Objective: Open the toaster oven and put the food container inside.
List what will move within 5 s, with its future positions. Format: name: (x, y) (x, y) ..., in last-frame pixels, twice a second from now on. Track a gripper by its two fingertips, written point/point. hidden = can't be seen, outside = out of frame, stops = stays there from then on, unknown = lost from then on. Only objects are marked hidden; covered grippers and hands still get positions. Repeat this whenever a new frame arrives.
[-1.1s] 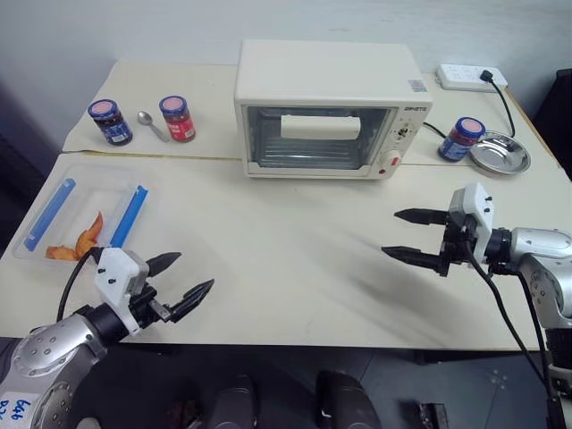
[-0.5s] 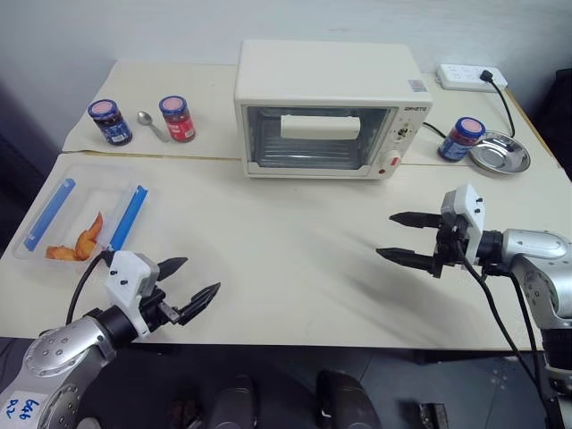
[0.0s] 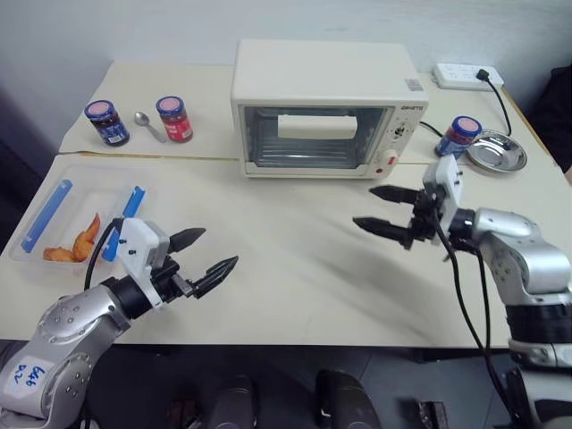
glass toaster oven door with white handle: (316, 139) (313, 147) (309, 156) (306, 165) (307, 176) (312, 200) (315, 208) stops
clear food container with blue clips and chicken wings: (80, 214) (75, 217) (69, 221) (63, 224) (66, 223) (79, 215) (87, 211) (90, 209) (93, 210) (105, 211) (117, 213)
left gripper: (206, 230)/(239, 256) (215, 190)/(241, 214) (218, 151)/(236, 170) (220, 113)/(231, 125) (255, 152)/(257, 157) (261, 199)/(264, 202) (240, 212)/(247, 214) (132, 194)/(151, 197) (63, 235)/(69, 245) (75, 239)/(81, 248) (87, 243)/(94, 251)
right gripper: (368, 189)/(352, 219) (355, 176)/(337, 202) (344, 175)/(327, 203) (333, 174)/(317, 205) (343, 187)/(325, 218) (389, 212)/(367, 244) (390, 191)/(370, 229) (352, 182)/(344, 220) (342, 181)/(337, 220) (360, 190)/(351, 227) (377, 199)/(365, 234)

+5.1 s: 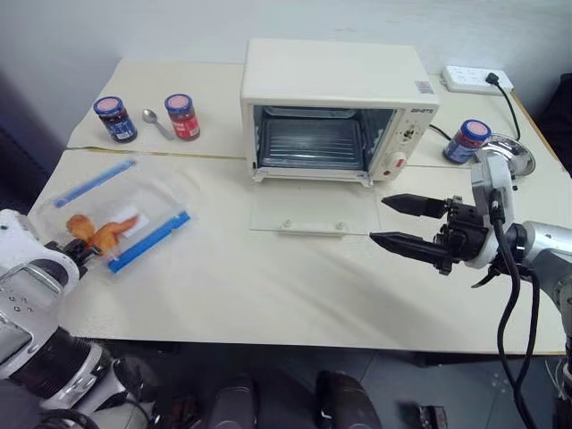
glass toaster oven door with white handle: (315, 208) (315, 208) (315, 208) (315, 208) (315, 208) (315, 208) (315, 208) (308, 208) (306, 207) (310, 195) (315, 162)
clear food container with blue clips and chicken wings: (120, 214) (203, 209) (269, 194) (313, 184) (316, 185) (317, 183) (315, 160) (307, 138) (306, 138) (310, 138) (312, 138)
left gripper: (89, 244)/(97, 251) (161, 214)/(166, 224) (225, 190)/(227, 197) (267, 180)/(269, 186) (257, 202)/(259, 206) (260, 215)/(263, 218) (274, 185)/(277, 189) (262, 176)/(264, 179) (232, 180)/(242, 200) (208, 170)/(225, 207) (195, 162)/(214, 197)
right gripper: (381, 200)/(368, 235) (397, 212)/(381, 244) (414, 218)/(393, 248) (417, 223)/(395, 249) (370, 237)/(360, 249) (335, 234)/(333, 238) (323, 193)/(321, 196) (339, 190)/(337, 193) (356, 229)/(354, 231) (367, 226)/(366, 229) (399, 179)/(391, 185)

